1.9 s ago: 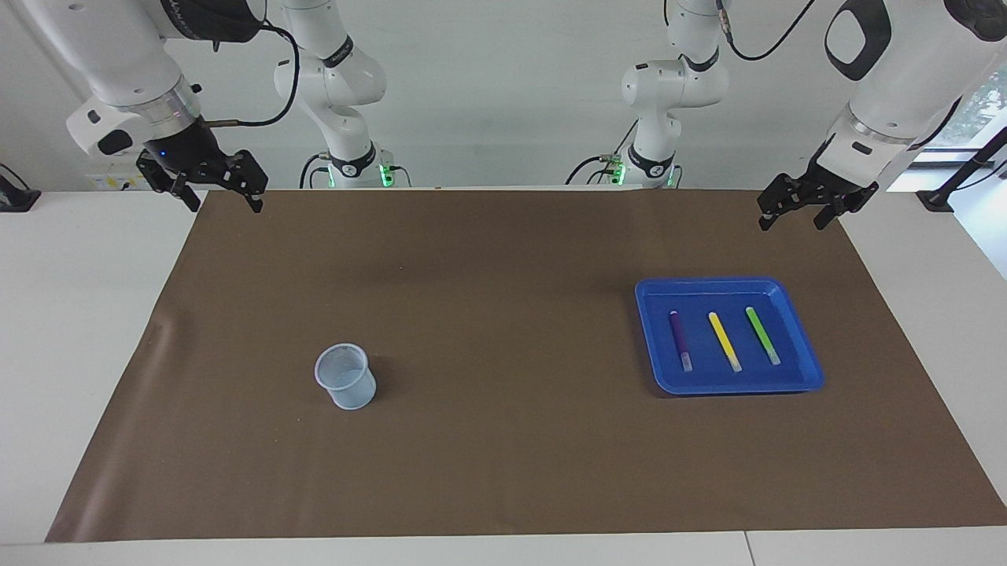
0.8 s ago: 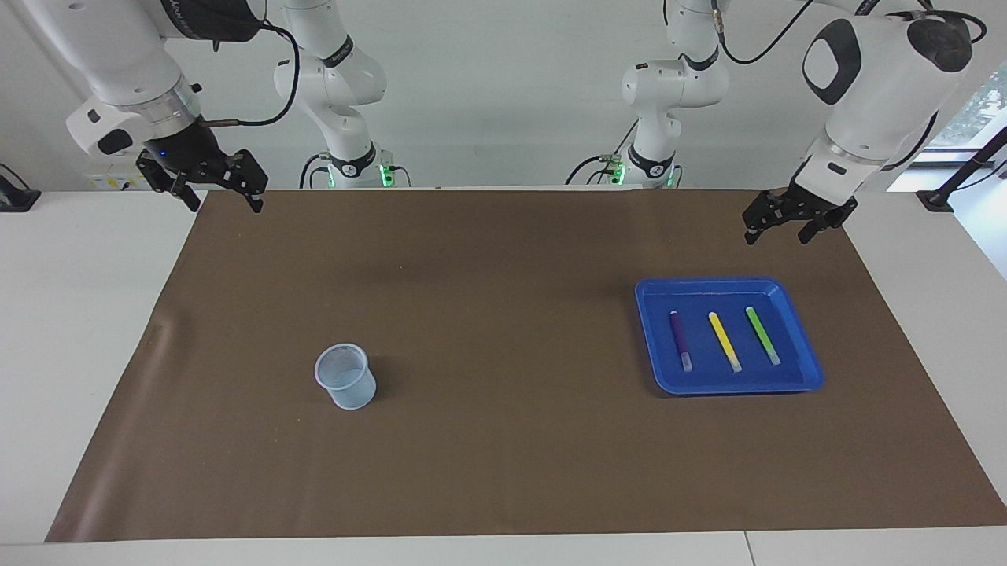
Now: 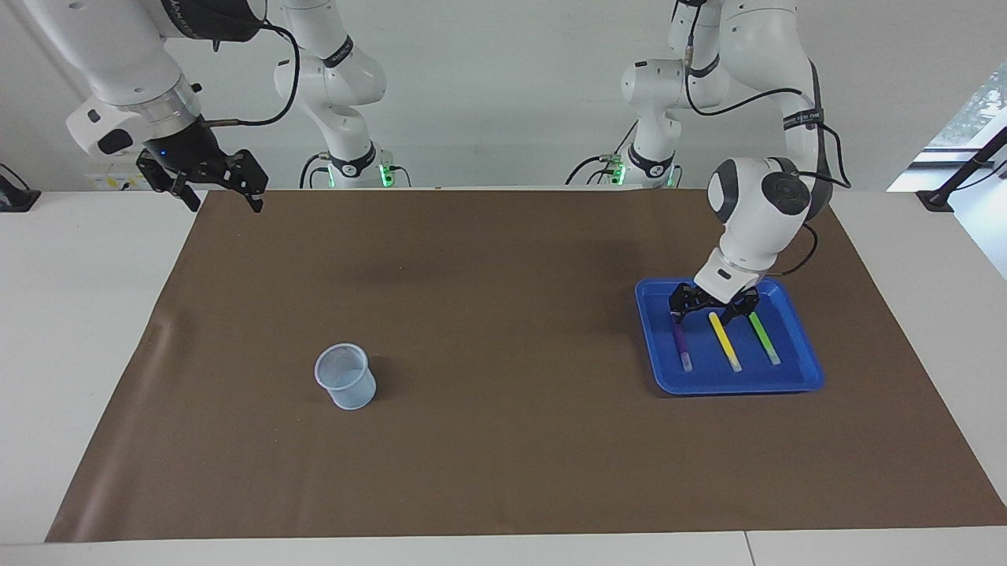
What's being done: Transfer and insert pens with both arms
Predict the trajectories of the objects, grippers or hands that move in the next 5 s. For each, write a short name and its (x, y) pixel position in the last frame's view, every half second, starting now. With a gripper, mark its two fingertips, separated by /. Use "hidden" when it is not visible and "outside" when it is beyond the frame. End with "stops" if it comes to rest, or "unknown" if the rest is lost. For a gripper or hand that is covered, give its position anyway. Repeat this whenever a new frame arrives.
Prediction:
purple pen: (681, 341) (682, 341) (687, 344) (692, 346) (699, 337) (662, 319) (599, 297) (538, 279) (506, 265) (495, 257) (493, 255)
robot's left gripper: (680, 321)/(722, 323) (662, 343)/(701, 346) (677, 349)/(687, 349) (688, 352)/(698, 352) (697, 347)/(706, 345) (663, 330)/(668, 324) (602, 308)/(603, 300) (540, 290)/(541, 281) (510, 275)/(510, 266) (498, 267)/(499, 259) (496, 266)/(497, 258)
robot's right gripper: (198, 206)/(257, 207) (199, 206)/(257, 207) (199, 206)/(257, 207) (205, 206)/(264, 206) (219, 207)/(277, 205) (258, 207)/(315, 200) (336, 213)/(380, 193) (409, 216)/(441, 196) (440, 243)/(470, 230) (450, 242)/(475, 229) (463, 239)/(479, 231)

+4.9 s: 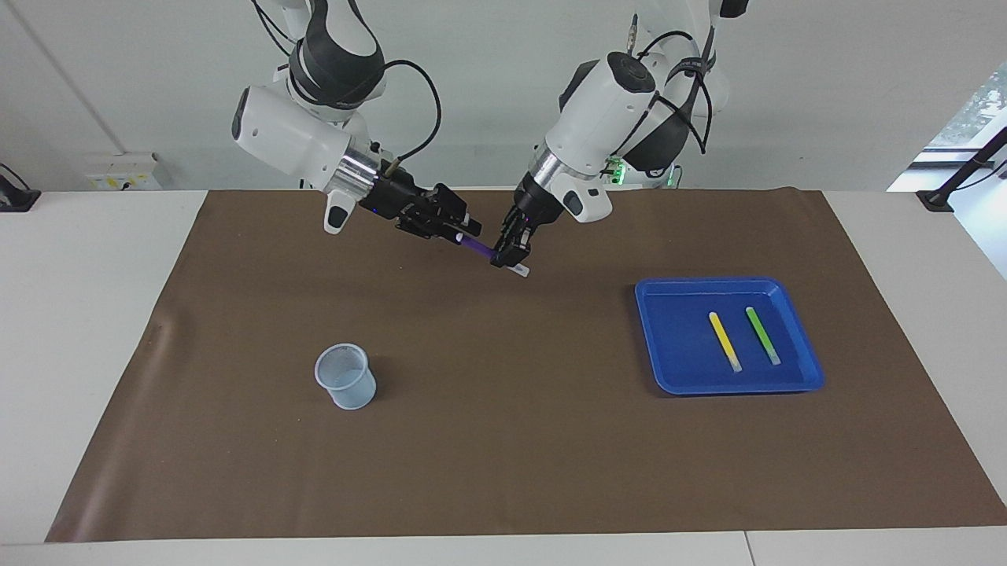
purple pen: (493, 255) (493, 256) (493, 256) (493, 255) (493, 255) (482, 258) (430, 276) (360, 319) (339, 342) (339, 352) (345, 360)
robot's left gripper: (496, 266)/(497, 258) (496, 266)/(497, 258) (496, 266)/(496, 257) (497, 266)/(498, 258) (497, 266)/(497, 258) (495, 272)/(502, 244) (518, 284)/(540, 260) (593, 291)/(629, 287) (673, 304)/(714, 302) (708, 323)/(750, 323) (703, 348)/(743, 347)
robot's right gripper: (462, 239)/(479, 231) (461, 242)/(477, 234) (462, 242)/(476, 235) (465, 244)/(471, 241) (465, 244)/(471, 241) (462, 244)/(468, 241) (376, 266)/(386, 263) (320, 310)/(330, 306) (324, 338)/(334, 334) (318, 340)/(328, 336) (311, 344)/(339, 332)

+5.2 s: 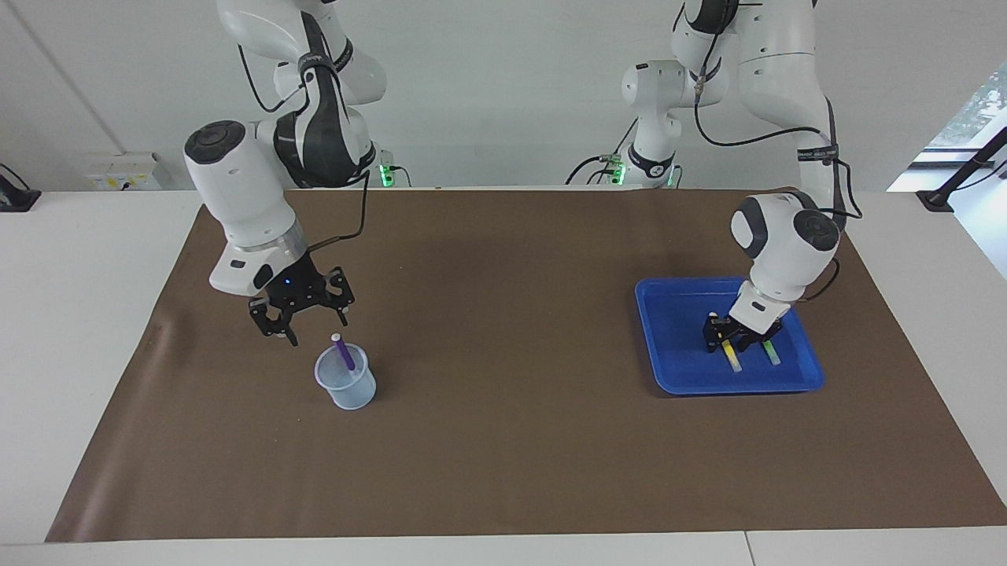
yellow pen: (725, 341) (724, 341) (707, 317) (653, 307) (585, 295) (538, 285) (520, 279) (502, 274) stops
robot's left gripper: (710, 350)/(740, 349) (723, 351)/(730, 351) (707, 327)/(714, 325) (646, 315)/(651, 311) (582, 305)/(584, 299) (530, 292)/(532, 286) (504, 281)/(506, 276) stops
robot's right gripper: (300, 342)/(342, 326) (307, 261)/(361, 234) (336, 246)/(386, 222) (404, 232)/(441, 211) (444, 231)/(476, 213) (452, 252)/(479, 234) (469, 259)/(489, 245) (472, 258)/(489, 246) (475, 259)/(487, 251) stops

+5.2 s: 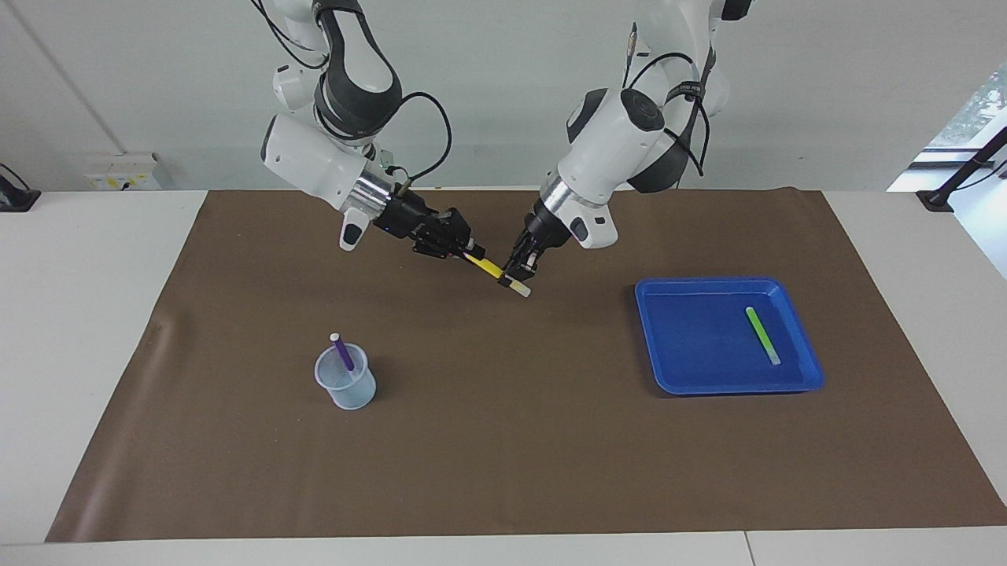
yellow pen: (497, 274) (437, 276) (337, 330) (329, 344) (326, 348) (330, 365) (335, 371) (336, 374) (341, 366) stops
green pen: (763, 335) (763, 335) (763, 335) (763, 335) (763, 335) (762, 334) (750, 330) (727, 320) (662, 314) (622, 307) (572, 296)
robot's left gripper: (504, 292)/(516, 274) (549, 313)/(581, 299) (654, 324)/(692, 321) (732, 323)/(774, 324) (742, 341)/(783, 341) (754, 345)/(775, 344) (744, 338)/(751, 337) (721, 326)/(726, 322) (668, 324)/(671, 318) (614, 315)/(615, 309) (564, 301)/(564, 294)
robot's right gripper: (472, 259)/(477, 255) (362, 275)/(372, 270) (318, 316)/(329, 311) (313, 331)/(323, 327) (313, 342)/(323, 338) (316, 355)/(326, 350) (320, 363)/(330, 358) (320, 363)/(331, 358) (309, 366)/(343, 349) (312, 344)/(347, 325) (418, 314)/(446, 298)

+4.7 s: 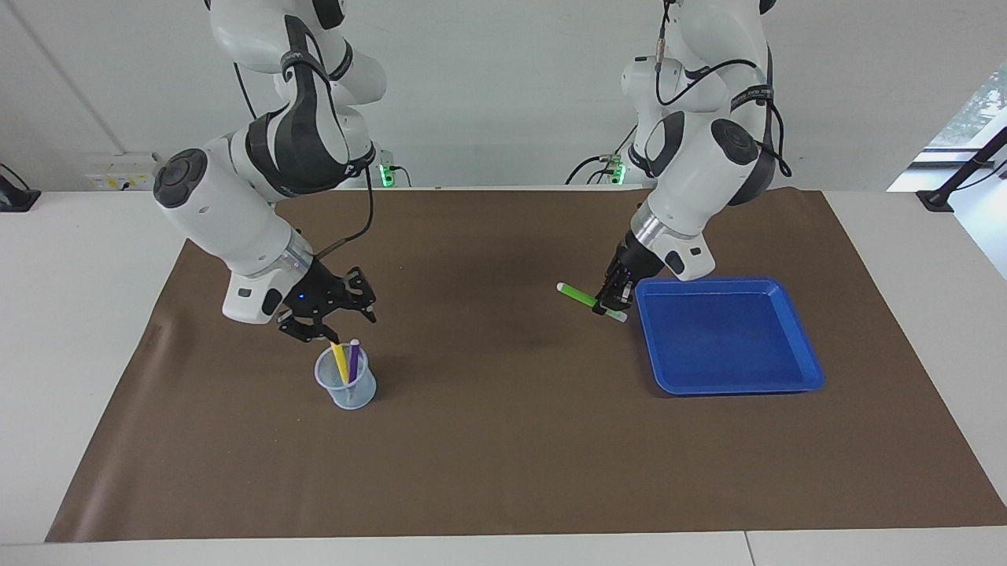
green pen: (592, 302) (554, 291) (528, 292) (524, 294) (523, 295) (520, 294) (521, 296) (521, 296) (513, 298) (483, 306) (345, 336)
robot's left gripper: (587, 309)/(588, 302) (542, 298)/(541, 292) (533, 301)/(532, 294) (534, 305)/(532, 298) (532, 305)/(531, 299) (528, 304)/(527, 297) (530, 305)/(528, 298) (530, 306)/(528, 299) (530, 309)/(528, 296) (560, 326)/(568, 295) (636, 334)/(663, 316)
robot's right gripper: (359, 333)/(391, 313) (470, 303)/(497, 292) (478, 293)/(502, 284) (481, 287)/(502, 279) (485, 286)/(502, 280) (490, 287)/(505, 281) (493, 287)/(506, 282) (494, 287)/(501, 284) (488, 289)/(495, 287) (410, 292)/(419, 289) (301, 323)/(312, 318)

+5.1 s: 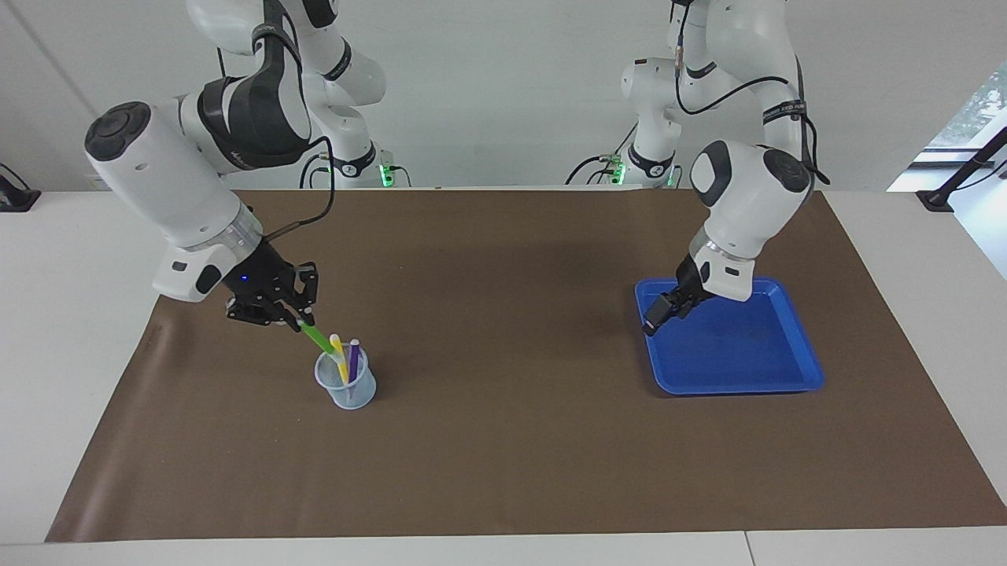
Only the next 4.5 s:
green pen: (321, 341) (333, 356) (338, 354) (349, 363) stops
robot's left gripper: (651, 333)/(680, 317) (726, 309)/(764, 303) (761, 263)/(806, 260) (783, 218)/(834, 217) stops
robot's right gripper: (300, 326)/(310, 321) (315, 344)/(325, 339) (320, 339)/(330, 334) (304, 339)/(341, 322) (261, 287)/(316, 262) (222, 231)/(283, 216) (208, 215)/(267, 205) (186, 202)/(243, 199) (188, 191)/(246, 189) (190, 193)/(247, 192)

